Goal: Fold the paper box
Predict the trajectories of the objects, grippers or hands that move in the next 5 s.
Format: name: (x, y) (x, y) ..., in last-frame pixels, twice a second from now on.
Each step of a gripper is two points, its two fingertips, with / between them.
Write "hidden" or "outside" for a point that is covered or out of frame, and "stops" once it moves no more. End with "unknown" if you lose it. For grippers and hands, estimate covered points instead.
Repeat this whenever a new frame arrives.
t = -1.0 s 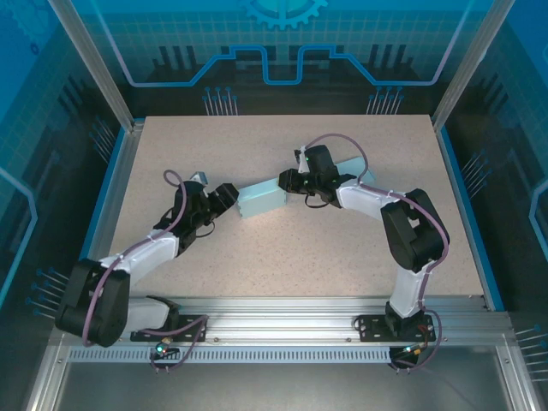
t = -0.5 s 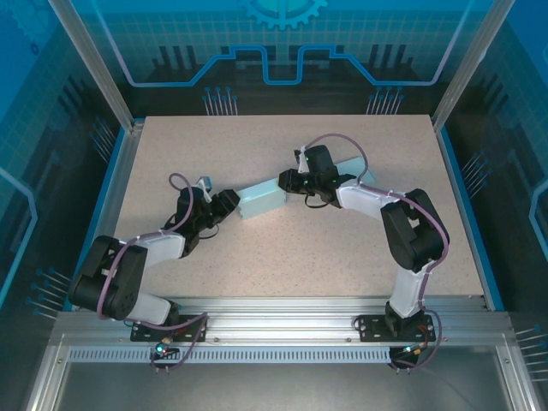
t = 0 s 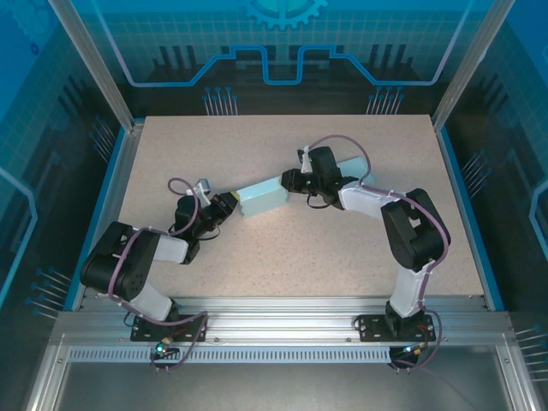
light blue paper box: (263, 197) (263, 196) (267, 199) (268, 200) (269, 201) (269, 201) (267, 197) (268, 187) (276, 180) (284, 183) (287, 184)
robot's left gripper: (236, 199)/(237, 197) (236, 198)/(237, 197) (239, 199)/(241, 197) (230, 208)/(242, 199) (243, 181)/(266, 194) (257, 187)/(272, 205) (259, 196)/(266, 204) (259, 176)/(265, 186) (270, 173)/(274, 183) (283, 177)/(290, 202) (284, 189)/(298, 218)
robot's right gripper: (283, 182)/(286, 182) (284, 180)/(285, 181) (285, 181)/(293, 182) (288, 184)/(305, 185) (303, 169)/(330, 167) (354, 178)/(387, 177) (365, 185)/(399, 187) (365, 186)/(399, 190) (368, 184)/(403, 190) stops

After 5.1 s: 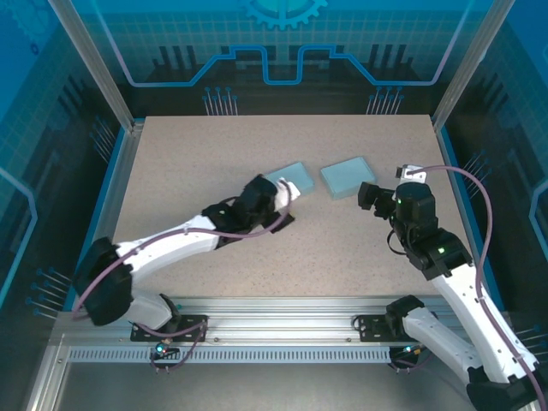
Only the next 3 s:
robot's left gripper: (268, 184)/(287, 211) (178, 197)/(210, 199) (167, 205)/(198, 203) (174, 194)/(203, 192) (175, 192)/(204, 190) stops
robot's right gripper: (369, 184)/(404, 191) (361, 188)/(394, 189) (365, 191)/(397, 192) (362, 189)/(393, 188) (348, 197)/(376, 190) stops

